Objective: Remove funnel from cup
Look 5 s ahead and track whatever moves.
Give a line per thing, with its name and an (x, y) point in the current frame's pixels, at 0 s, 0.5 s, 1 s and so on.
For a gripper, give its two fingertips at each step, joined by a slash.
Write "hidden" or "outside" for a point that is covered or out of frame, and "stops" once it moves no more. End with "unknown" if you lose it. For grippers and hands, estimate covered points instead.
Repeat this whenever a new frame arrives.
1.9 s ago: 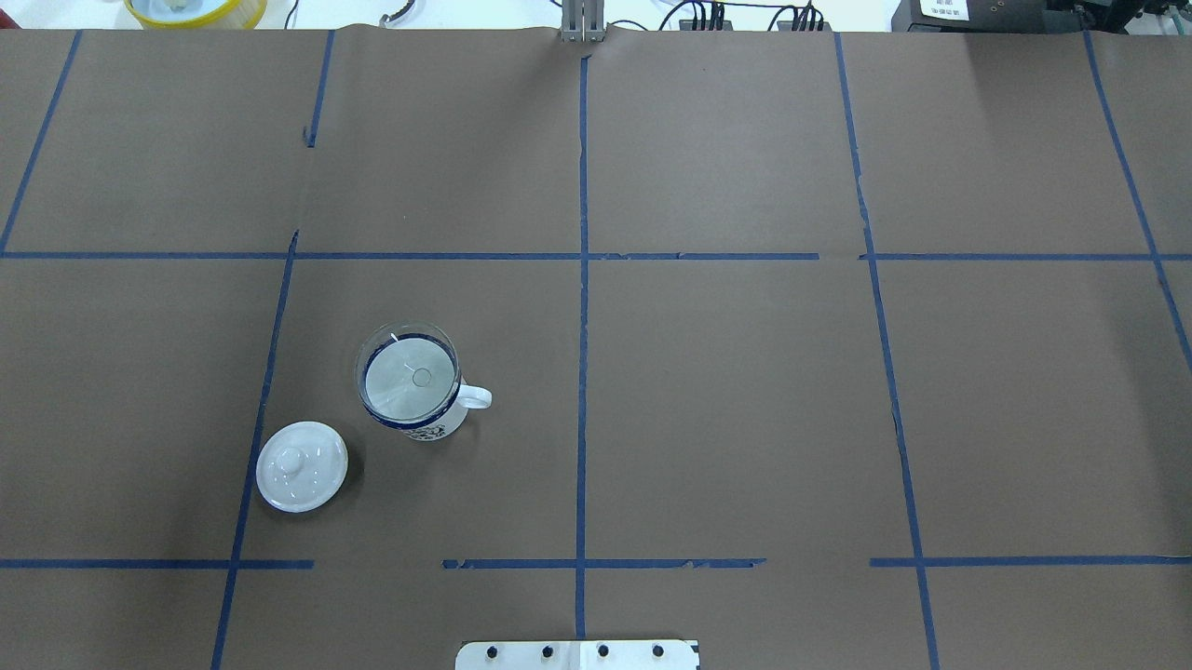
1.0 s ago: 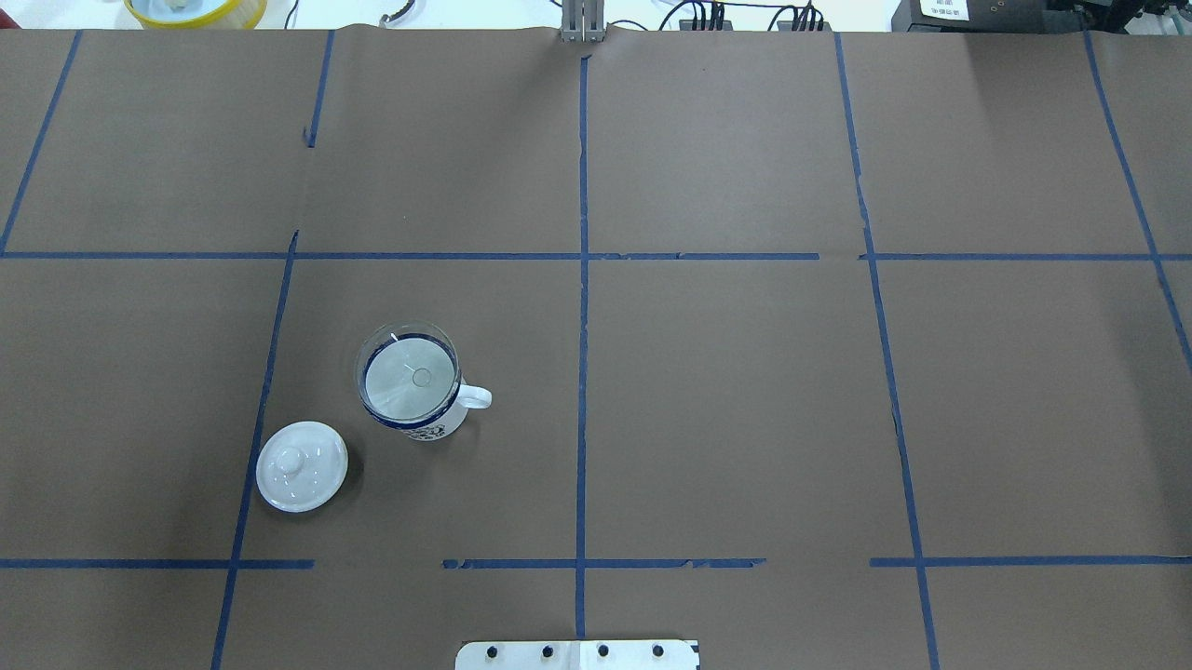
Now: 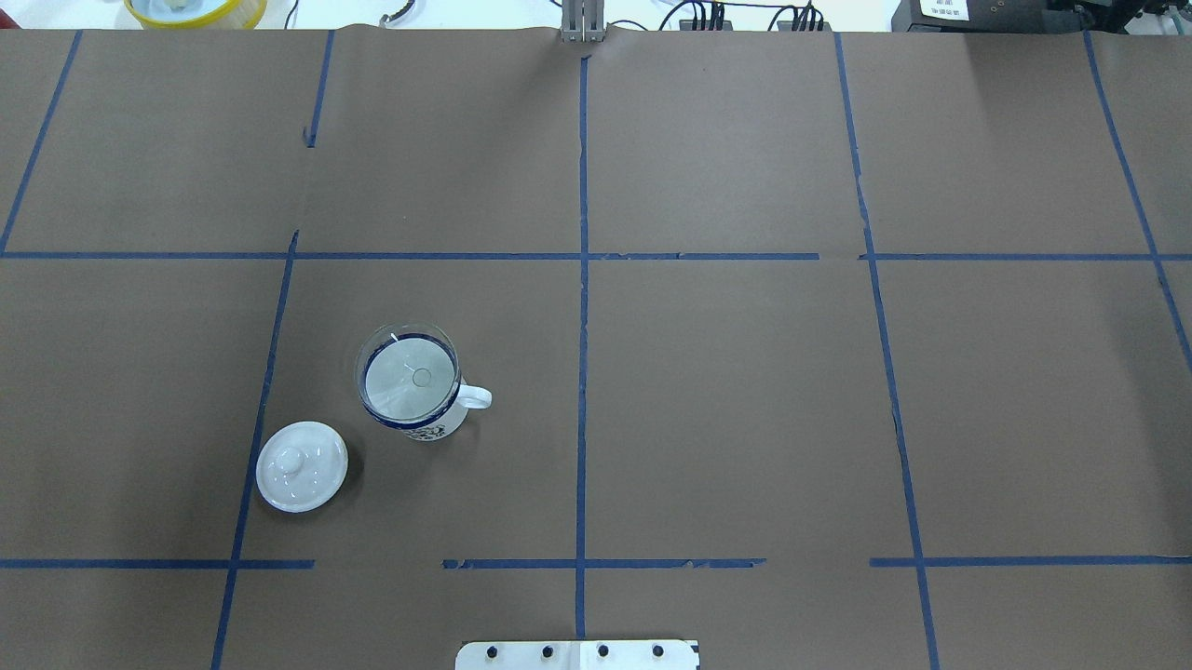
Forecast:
robot's left gripper: outside outside outside (193, 251)/(269, 214) (316, 315)/(392, 276) (367, 346)/(440, 307) (388, 374)/(458, 334) (405, 380)/(472, 343) (421, 375)/(471, 346) (430, 360)/(468, 338) (438, 353)/(462, 338)

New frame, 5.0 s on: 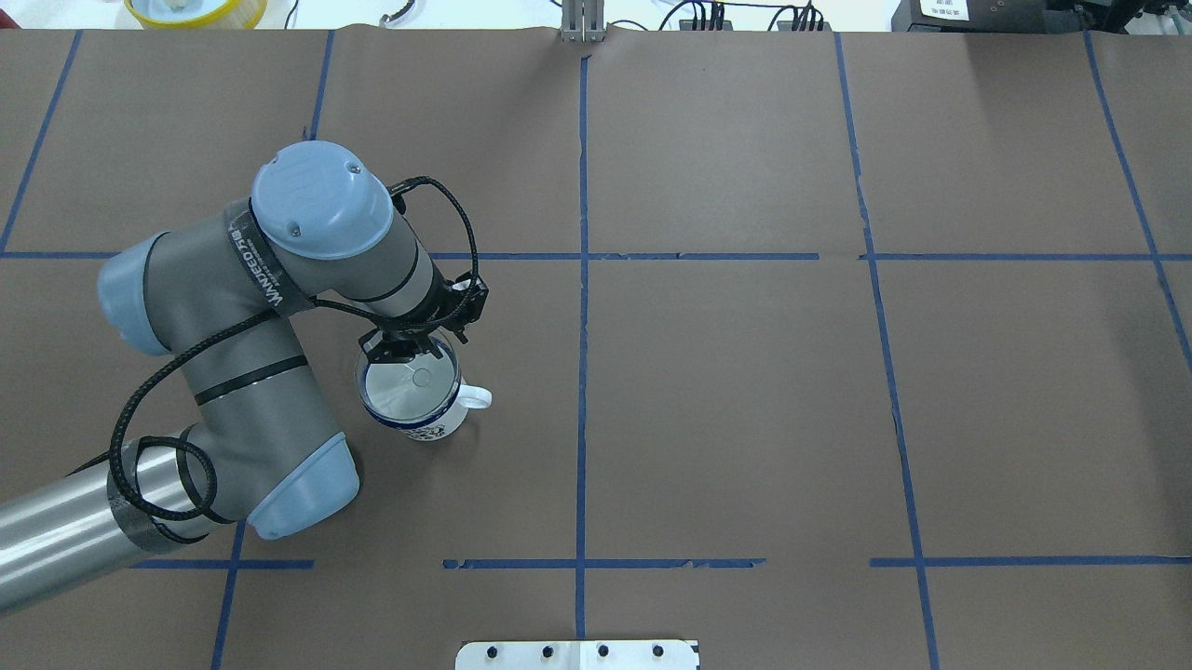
clear plastic funnel: (410, 374) (398, 374) (366, 345) (371, 259) (384, 197) (394, 189) (401, 184) stops
robot's left gripper: (436, 354)/(463, 337) (446, 346)/(449, 344) (414, 325)/(417, 323) (414, 200)/(417, 198) (407, 158)/(409, 156) (400, 148)/(402, 145) (413, 151)/(414, 149) (402, 166)/(421, 130) (370, 230)/(409, 174) (288, 376)/(347, 328) (237, 487)/(304, 439)

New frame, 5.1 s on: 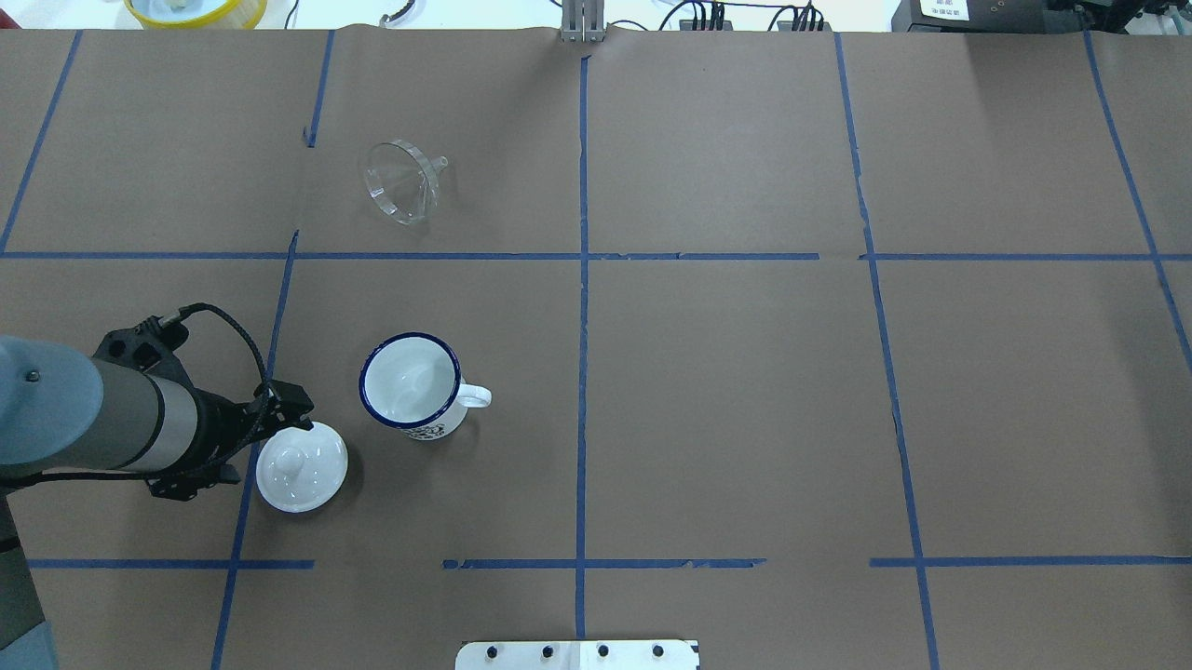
white lid with knob: (302, 467) (302, 467) (302, 467) (302, 467) (302, 467) (300, 458) (297, 429) (353, 398) (402, 383) stops
robot's left gripper: (236, 492)/(303, 445) (258, 490)/(319, 447) (280, 480)/(324, 449) (277, 476)/(319, 447) (272, 476)/(309, 451) (272, 471)/(298, 453) (230, 438)/(260, 417) (345, 397)/(372, 376) (383, 385)/(409, 365) (391, 380)/(416, 361) (388, 374)/(414, 355)

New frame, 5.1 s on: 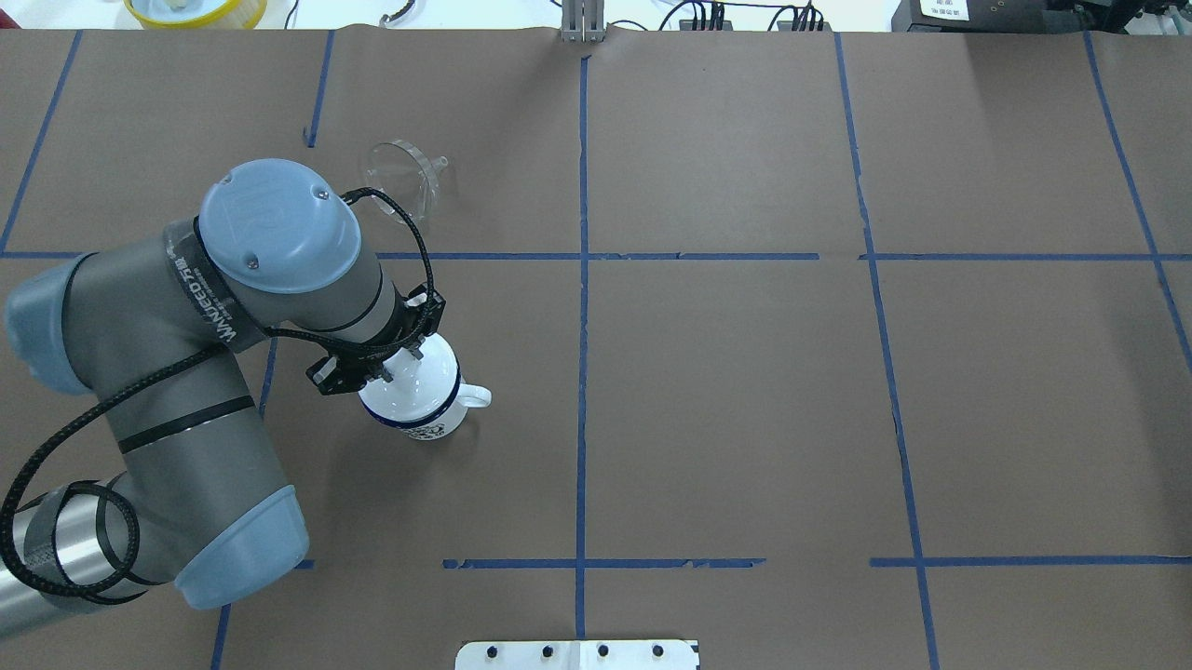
robot's left gripper: (387, 373)/(412, 354) (385, 371)/(410, 352) (388, 371)/(413, 352) (389, 371)/(414, 352) (389, 373)/(413, 354) (389, 375)/(414, 355) (389, 376)/(414, 357) (385, 380)/(410, 361) (376, 387)/(415, 356) (351, 379)/(421, 331) (218, 298)/(303, 267)

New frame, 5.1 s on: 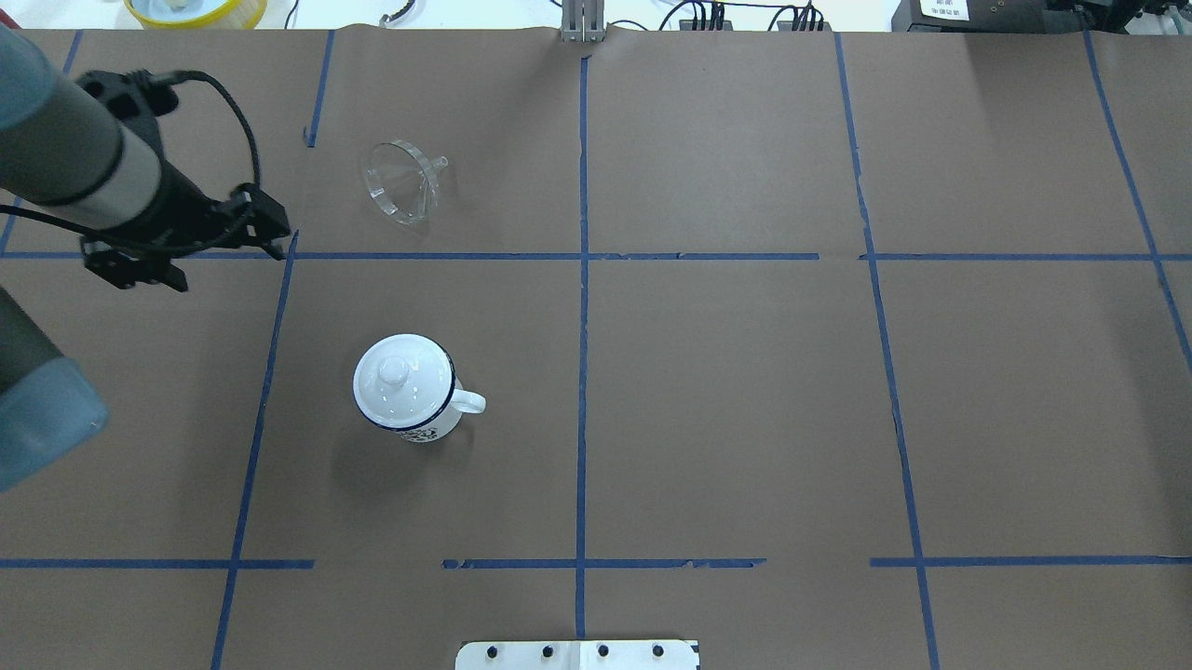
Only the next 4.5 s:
robot's left gripper: (180, 280)/(269, 253) outside/(38, 206) outside outside outside outside outside outside outside outside

